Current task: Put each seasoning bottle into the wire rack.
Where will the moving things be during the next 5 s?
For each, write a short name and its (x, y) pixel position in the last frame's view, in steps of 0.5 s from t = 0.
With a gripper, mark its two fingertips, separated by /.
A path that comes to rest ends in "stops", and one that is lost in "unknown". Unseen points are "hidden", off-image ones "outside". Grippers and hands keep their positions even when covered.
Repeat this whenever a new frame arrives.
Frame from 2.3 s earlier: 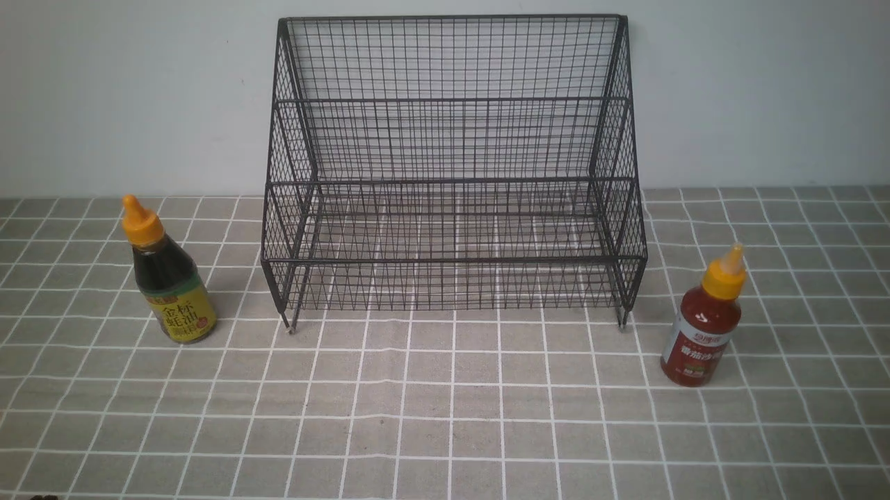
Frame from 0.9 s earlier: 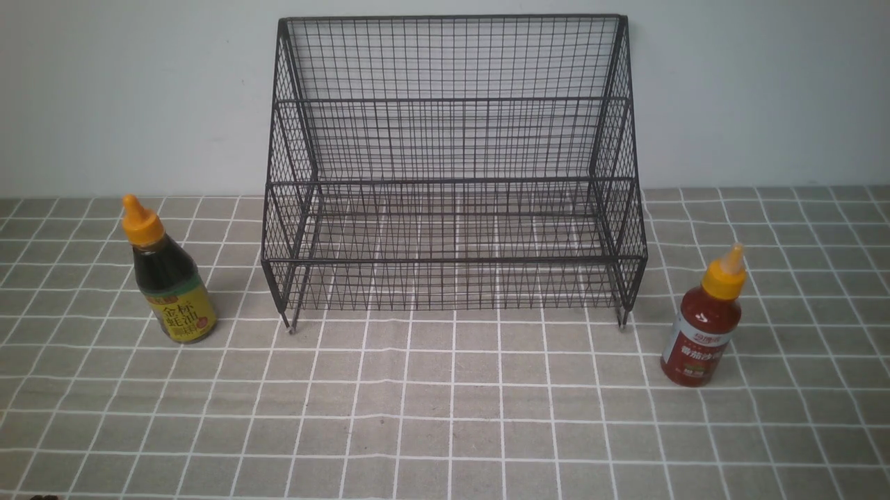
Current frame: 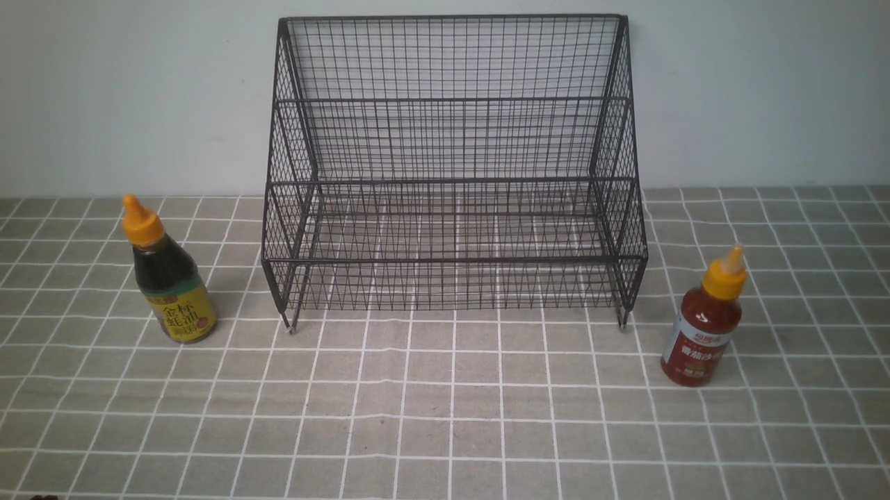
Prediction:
red ketchup bottle: (704, 322) (716, 293) (728, 264) (740, 235) (671, 235) (603, 236) (576, 236) stops
robot's right gripper: outside (807, 246)/(864, 245) (700, 286)/(763, 275) (734, 210)/(768, 203) (605, 76)/(637, 70) (562, 189)/(590, 180) (565, 194)/(617, 182) outside outside outside outside

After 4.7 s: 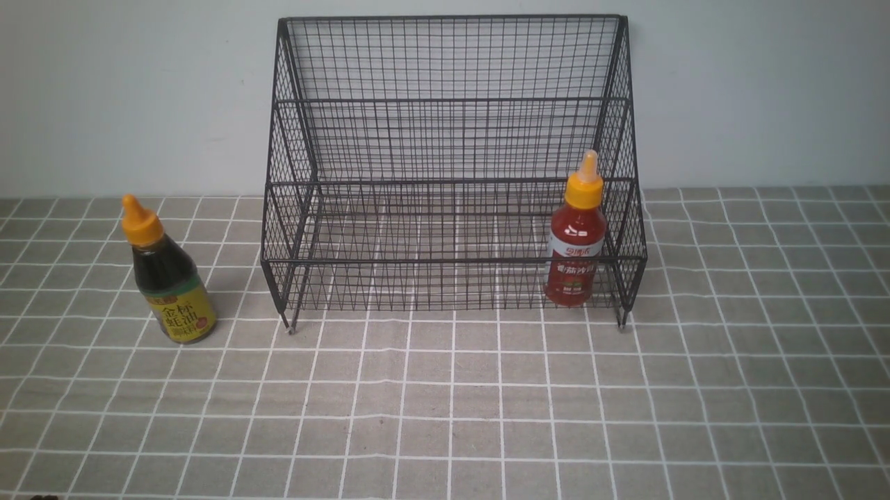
dark oyster sauce bottle with yellow label: (168, 276) (168, 276) (168, 276) (168, 276) (168, 276) (168, 276) (168, 276) (168, 276) (168, 276) (189, 242) (224, 184)
robot's left gripper: outside outside outside outside outside outside (64, 336)/(64, 336) (89, 189)/(90, 189) (97, 187)/(155, 197) (136, 236)/(173, 241) (82, 134)/(124, 138)

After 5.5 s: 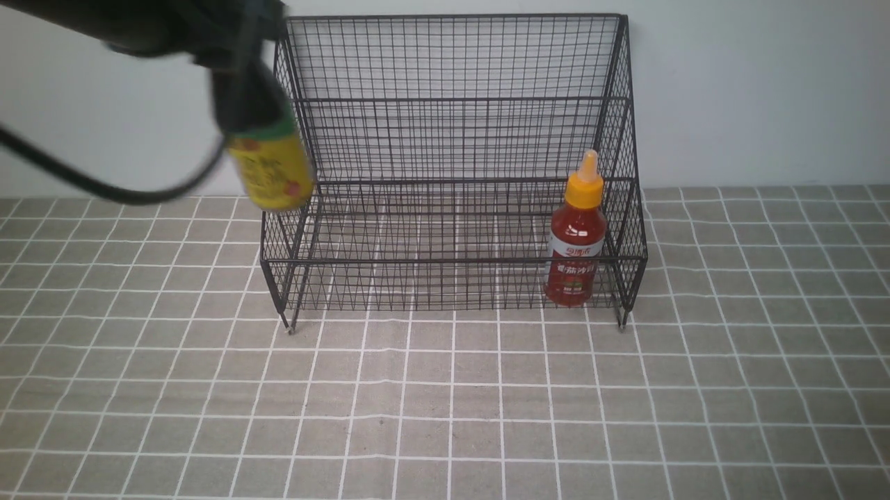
dark oyster sauce bottle with yellow label: (259, 126) (323, 181) (334, 174) (329, 190) (324, 207) (326, 226) stops
robot's left gripper: (213, 31)/(255, 38) (306, 115)/(340, 122) (331, 111)/(363, 118) (317, 104)/(350, 112) (314, 107)/(347, 115) (309, 183)/(340, 191) (296, 157)/(344, 168) (136, 34)/(151, 37) outside outside (20, 490)/(20, 490)

